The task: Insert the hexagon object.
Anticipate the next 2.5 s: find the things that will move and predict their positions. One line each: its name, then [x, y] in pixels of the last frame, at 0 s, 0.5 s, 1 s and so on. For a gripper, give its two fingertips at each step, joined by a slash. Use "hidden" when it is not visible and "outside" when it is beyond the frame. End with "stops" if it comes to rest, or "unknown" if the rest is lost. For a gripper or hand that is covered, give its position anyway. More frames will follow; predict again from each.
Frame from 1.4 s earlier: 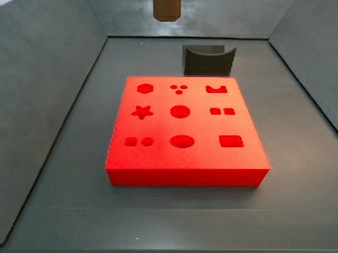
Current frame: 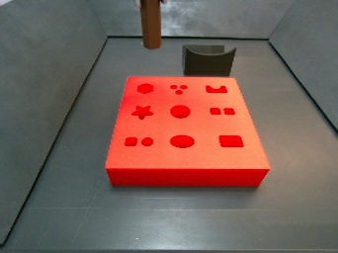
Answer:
brown hexagonal peg: [151, 17] [161, 33] [148, 50] [145, 59] [143, 70] [143, 77]
robot gripper: [139, 7]/[163, 4] [152, 29]/[174, 25] [138, 46]/[161, 42] [135, 55]/[157, 51] [134, 68]/[155, 62] [133, 73]/[154, 68]

